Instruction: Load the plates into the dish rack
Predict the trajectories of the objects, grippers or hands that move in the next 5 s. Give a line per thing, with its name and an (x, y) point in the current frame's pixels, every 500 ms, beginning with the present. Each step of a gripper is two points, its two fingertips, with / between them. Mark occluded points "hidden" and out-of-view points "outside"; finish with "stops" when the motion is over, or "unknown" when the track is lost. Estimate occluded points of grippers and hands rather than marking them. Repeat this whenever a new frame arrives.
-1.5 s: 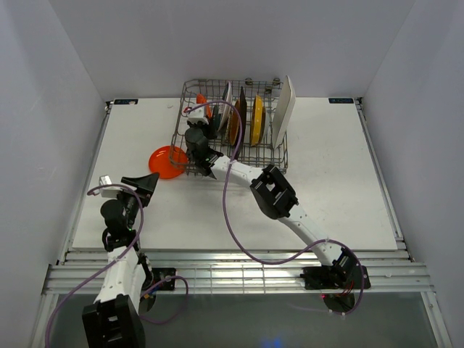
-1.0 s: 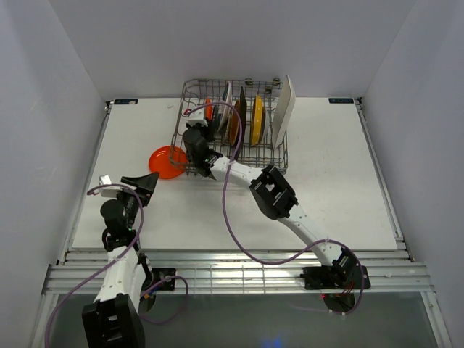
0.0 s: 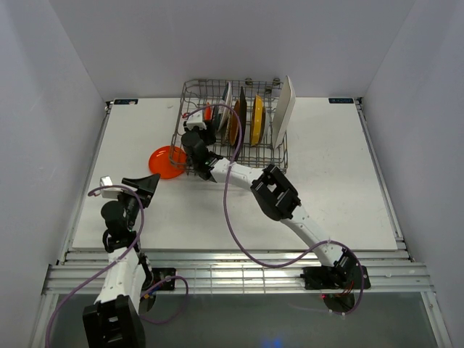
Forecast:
small orange plate: (168, 162) (168, 162) (168, 162) (168, 162) (168, 162) (168, 162) (168, 161) (166, 161) (159, 163) (145, 163) (152, 164)
left gripper: (160, 174)/(156, 185) (160, 174)/(156, 186) (160, 174)/(155, 187) (160, 171)/(156, 186) (160, 168)/(157, 184) (160, 165)/(158, 179) (159, 166)/(157, 177) (157, 172)/(157, 175) (152, 175)/(152, 178) (140, 176)/(140, 179) (145, 178)/(145, 181)
right gripper: (203, 122)/(213, 123) (212, 124)/(222, 127) (222, 127)/(231, 131) (236, 152)/(242, 162) (253, 164)/(258, 181) (257, 168)/(262, 188) (258, 168)/(263, 189) (258, 168)/(264, 190) (256, 169)/(262, 191) (253, 171)/(259, 194) (242, 180)/(253, 202)

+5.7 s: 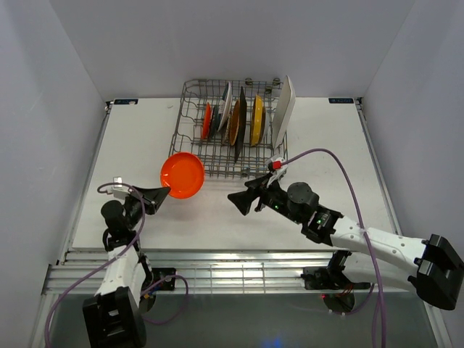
small orange plate: (182, 175) (193, 180) (202, 184) (206, 184) (213, 181) (220, 176) (229, 172) (223, 165) (211, 153) (211, 144) (216, 136)
left gripper: (170, 187)/(169, 190) (180, 190)/(178, 192) (188, 192)/(186, 194) (191, 193)/(189, 196) (192, 192)/(190, 196) (192, 191)/(190, 195) (192, 189)/(191, 196) (189, 187)/(187, 191) (187, 180)/(178, 181) (195, 177)/(184, 175) (206, 175)/(195, 171)
right gripper: (228, 196)/(244, 215) (222, 193)/(238, 210) (218, 189)/(233, 204) (222, 183)/(228, 190) (228, 178)/(232, 183) (236, 174)/(239, 178) (243, 170)/(245, 174) (236, 165)/(239, 168) (220, 151)/(223, 155) (221, 143)/(223, 147) (228, 137)/(229, 141)

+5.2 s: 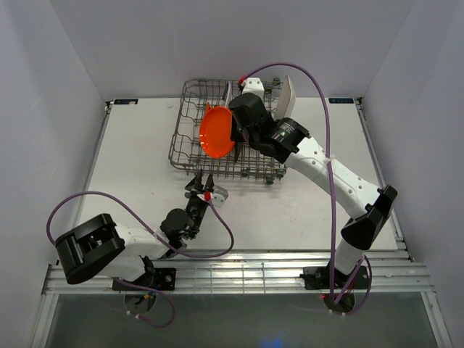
small orange plate: (218, 132) (217, 133) (217, 135) (219, 136) (223, 134) (222, 137) (219, 137) (217, 136) (215, 136) (207, 136) (190, 129)
left gripper: (211, 174)/(201, 170) (222, 170)/(211, 163) (234, 166)/(226, 158) (238, 164)/(230, 156) (240, 165)/(231, 155) (239, 158)/(233, 152) (235, 151)/(231, 147) (233, 149)/(231, 147) (230, 148)/(228, 146) (223, 146)/(221, 144) (205, 136)/(203, 134)
right gripper: (231, 134)/(232, 138) (232, 133)/(233, 137) (232, 134)/(233, 138) (233, 135)/(234, 139) (237, 134)/(238, 138) (237, 133)/(239, 137) (234, 132)/(236, 136) (232, 132)/(236, 138) (231, 134)/(237, 142) (241, 136)/(248, 153) (247, 134)/(255, 155)

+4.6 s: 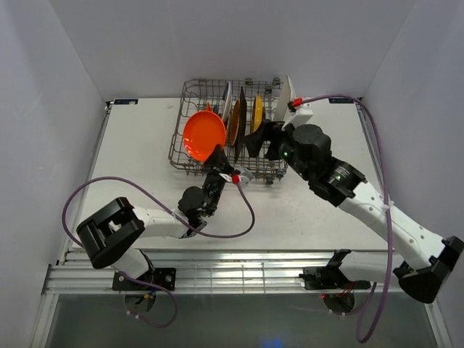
small orange plate: (204, 136) (185, 127) (184, 117) (183, 106) (186, 105) (192, 112) (195, 117) (194, 119) (197, 121) stops
left gripper: (220, 146)/(218, 144) (200, 132)/(197, 131) (196, 118)/(193, 116) (192, 103)/(189, 102) (192, 98)/(188, 96) (196, 105)/(193, 103) (199, 109)/(196, 108) (199, 111)/(196, 109) (201, 113)/(194, 108) (204, 111)/(193, 103) (202, 110)/(191, 104)
right gripper: (244, 137)/(252, 156) (248, 133)/(257, 154) (252, 138)/(261, 161) (256, 144)/(266, 168) (257, 148)/(268, 173) (255, 148)/(267, 173) (254, 149)/(266, 173) stops

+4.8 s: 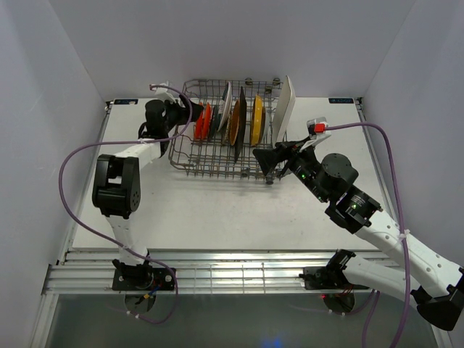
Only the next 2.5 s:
left gripper: (204, 108)/(193, 102) (199, 114)/(188, 109) (193, 134)/(183, 133) (189, 157)/(181, 160) (189, 170)/(183, 173) (189, 173)/(183, 176)
right gripper: (253, 150)/(265, 175) (251, 151)/(263, 175) (253, 162)/(262, 184) (262, 178)/(272, 201) (262, 188)/(273, 209) (262, 187)/(273, 209)

